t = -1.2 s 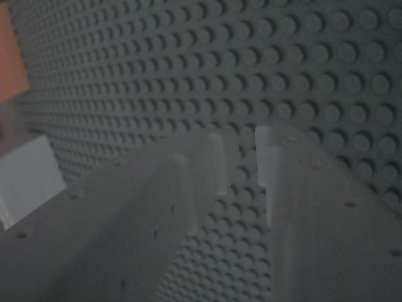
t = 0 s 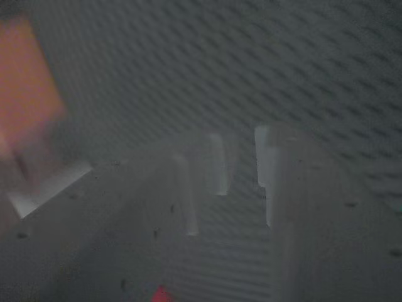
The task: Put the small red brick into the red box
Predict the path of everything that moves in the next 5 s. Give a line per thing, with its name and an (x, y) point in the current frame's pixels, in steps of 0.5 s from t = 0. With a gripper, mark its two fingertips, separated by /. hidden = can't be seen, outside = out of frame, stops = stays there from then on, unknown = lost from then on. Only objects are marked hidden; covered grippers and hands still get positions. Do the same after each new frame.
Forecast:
small red brick: (160, 297) (206, 193) (253, 89) (244, 94) (221, 126) (211, 146) (221, 149) (224, 150) (225, 150) hidden hidden
gripper: (232, 136)/(261, 128) (199, 133)/(261, 128) (166, 130)/(261, 128) (154, 129)/(261, 128) (147, 129)/(261, 128) (156, 130)/(261, 128) (187, 132)/(261, 128) (193, 132)/(261, 128) (193, 132)/(261, 128) (208, 134)/(261, 128) (223, 135)/(261, 128)

